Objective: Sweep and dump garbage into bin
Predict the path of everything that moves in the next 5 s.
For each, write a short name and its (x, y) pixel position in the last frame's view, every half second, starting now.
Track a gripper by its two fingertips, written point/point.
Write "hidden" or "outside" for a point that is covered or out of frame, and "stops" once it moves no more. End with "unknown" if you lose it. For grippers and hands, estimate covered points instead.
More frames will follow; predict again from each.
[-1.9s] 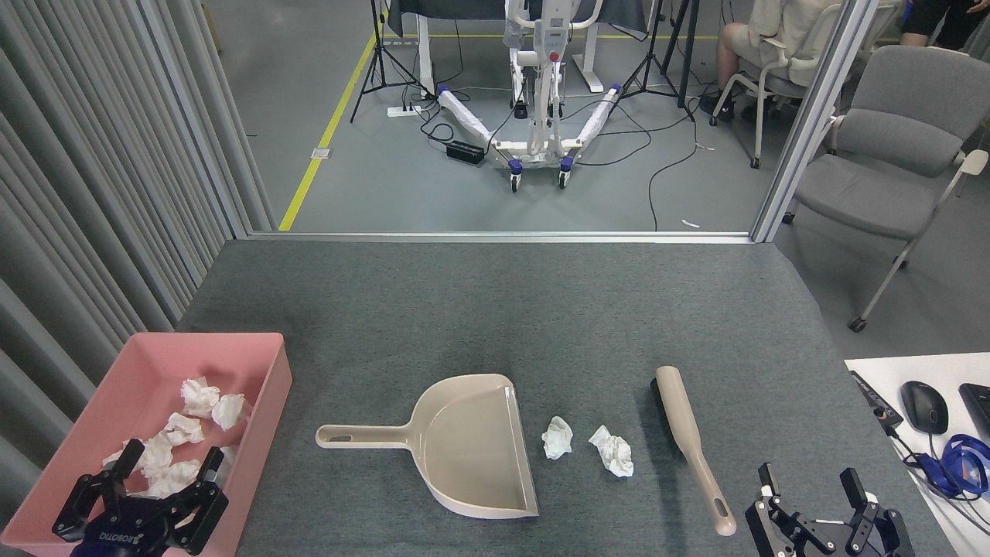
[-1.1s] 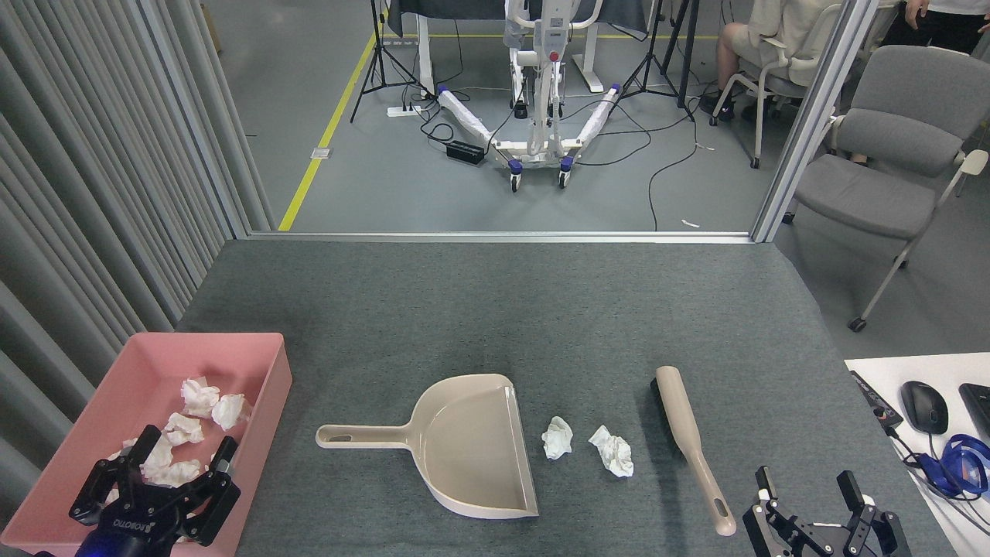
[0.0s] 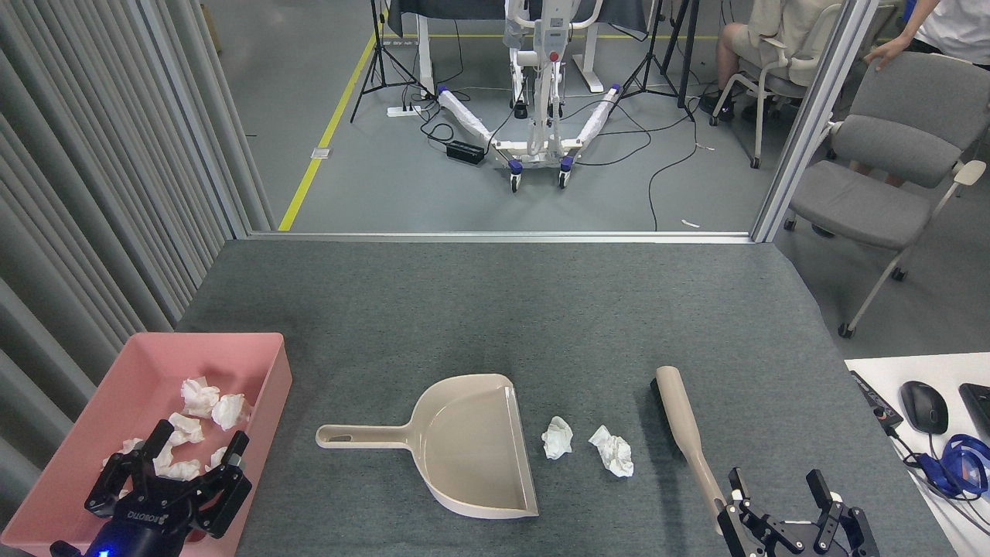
beige hand brush: (688, 441) (688, 441) (688, 441) (688, 441) (688, 441) (688, 441) (688, 441) (685, 440) (681, 437) (701, 447) (676, 463)
robot's left gripper: (165, 420)/(234, 428) (164, 419)/(234, 427) (173, 418)/(242, 427) (191, 421)/(259, 430) (226, 424)/(288, 432) (236, 416)/(292, 422) (284, 416)/(317, 413) (349, 446)/(374, 435) (351, 471)/(374, 451) (342, 460)/(361, 433) (334, 457)/(352, 426)
robot's right gripper: (810, 470)/(739, 468) (786, 477)/(718, 476) (765, 485)/(699, 484) (759, 498)/(694, 495) (751, 498)/(687, 494) (745, 491)/(687, 487) (730, 487)/(690, 486) (714, 486)/(698, 486) (707, 486)/(707, 486) (732, 489)/(732, 489) (718, 513)/(718, 513)

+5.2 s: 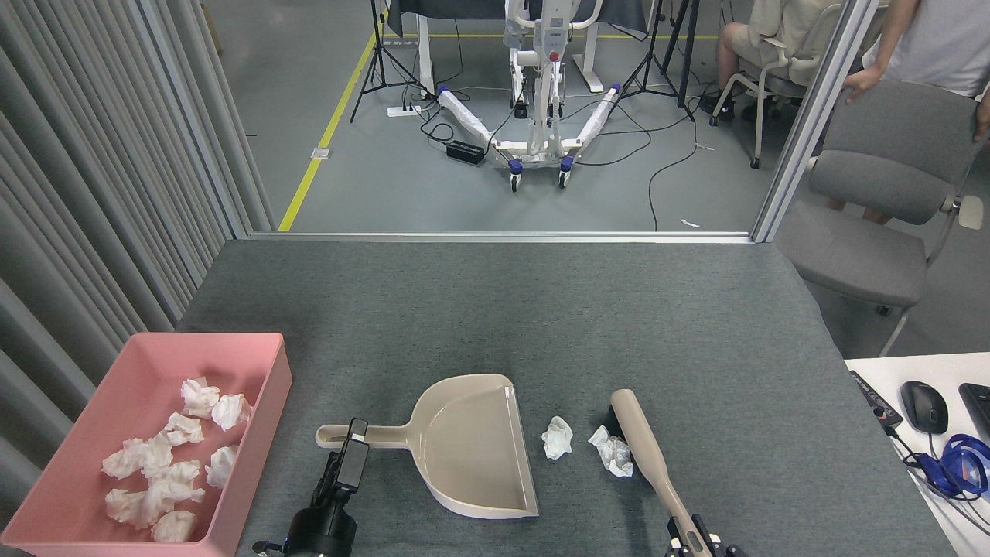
beige dustpan: (458, 444) (458, 444) (459, 443) (461, 442) (450, 418) (450, 416) (352, 384) (211, 365) (95, 379) (48, 381) (31, 360)
beige hand brush: (654, 469) (578, 465) (541, 455) (532, 441) (645, 433) (693, 427) (708, 423) (709, 426) (704, 429) stops
crumpled white paper ball: (557, 438) (518, 420) (487, 407) (483, 407) (472, 378) (470, 375) (374, 346) (231, 330) (114, 349) (101, 378) (157, 419)
crumpled white paper ball: (613, 452) (539, 454) (494, 453) (480, 455) (472, 428) (475, 429) (376, 397) (235, 378) (114, 394) (93, 421) (155, 459)
robot's left gripper: (335, 452)/(353, 421) (344, 444)/(357, 415) (351, 427)/(356, 416) (356, 420)/(356, 420) (339, 410)/(339, 410) (335, 422)/(335, 422) (247, 402)/(247, 401) (47, 391)/(46, 390) outside outside outside
robot's right gripper: (687, 515)/(687, 515) (610, 514)/(610, 514) (540, 512)/(540, 512) (562, 492)/(562, 492) (675, 482)/(675, 482) (722, 474)/(722, 474) (738, 464)/(738, 464) (735, 471)/(735, 471) (731, 472)/(729, 472) (732, 473)/(720, 473) (740, 474)/(716, 474)

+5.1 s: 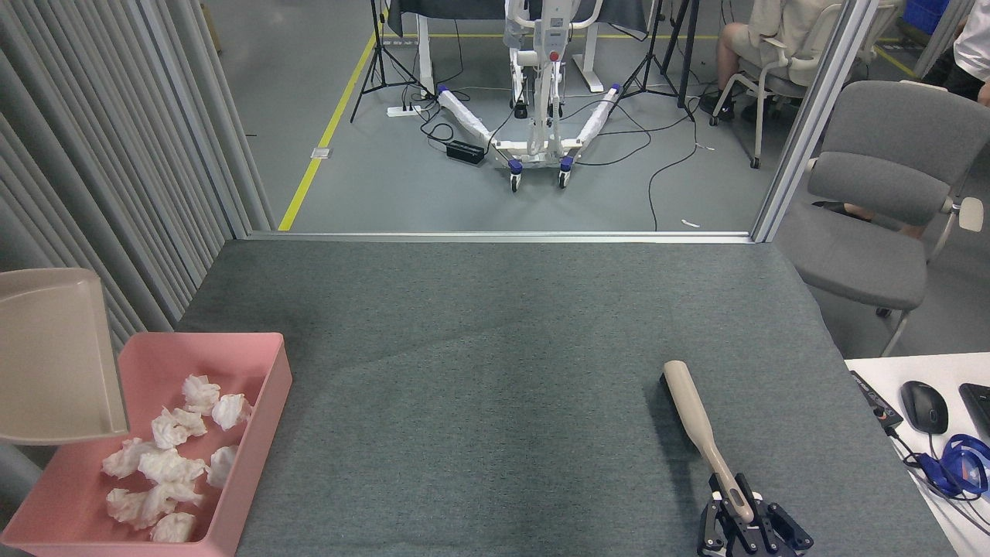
beige dustpan: (28, 356) (216, 340) (414, 392) (468, 435) (481, 440) (485, 444) (482, 448) stops
robot's left gripper: outside (88, 316)/(88, 315) (324, 379)/(324, 379) (363, 403)/(363, 403) (370, 409)/(370, 408) (377, 421)/(380, 414) (365, 444)/(379, 408) (367, 460)/(381, 424) (348, 476)/(369, 447) (251, 437)/(312, 445) (140, 396)/(214, 410)
robot's right gripper: (741, 474)/(715, 474) (758, 476)/(707, 476) (771, 466)/(708, 466) (787, 451)/(720, 451) (799, 448)/(730, 446) (813, 446)/(742, 443) (821, 450)/(747, 445) (823, 453)/(749, 448) (826, 463)/(751, 459) stops

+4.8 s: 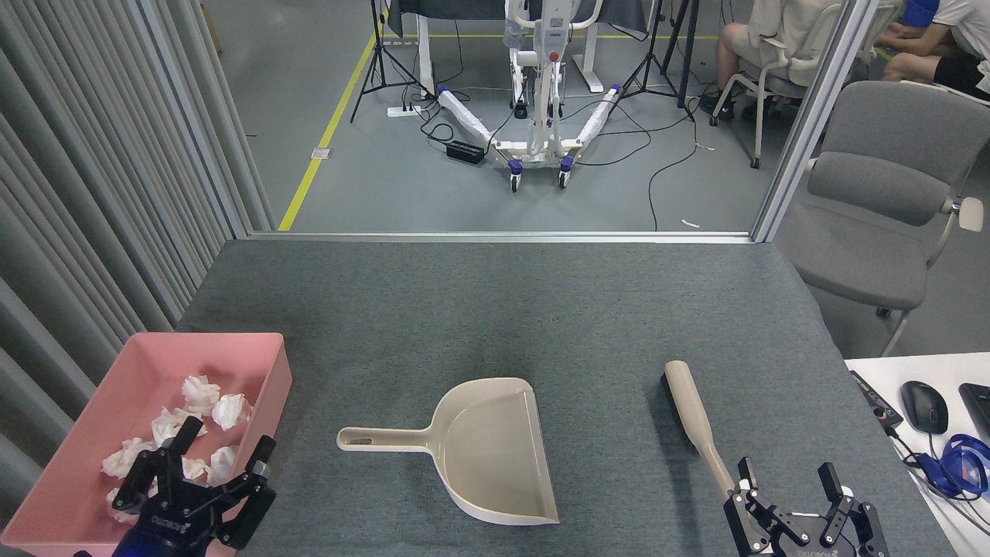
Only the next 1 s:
robot's left gripper: (193, 416)/(261, 431) (92, 389)/(169, 402) (121, 413)/(190, 431)

